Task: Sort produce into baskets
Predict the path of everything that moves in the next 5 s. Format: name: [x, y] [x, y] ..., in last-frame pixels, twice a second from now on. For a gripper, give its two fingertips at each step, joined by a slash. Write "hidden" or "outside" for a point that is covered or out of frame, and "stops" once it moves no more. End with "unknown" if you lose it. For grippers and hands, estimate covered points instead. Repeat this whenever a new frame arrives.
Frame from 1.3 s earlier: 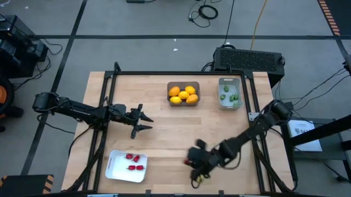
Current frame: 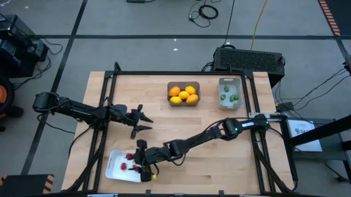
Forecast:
robot's left gripper: [153, 123]/[152, 129] [152, 117]/[151, 123] [143, 110]/[143, 116] [139, 105]/[139, 112] [139, 104]/[139, 110] [139, 105]/[140, 111] [141, 108]/[141, 114] stops
robot's right gripper: [128, 168]/[128, 160] [157, 147]/[156, 139] [193, 123]/[193, 121] [210, 115]/[210, 115] [215, 116]/[215, 116] [218, 115]/[218, 114] [220, 118]/[220, 118] stops

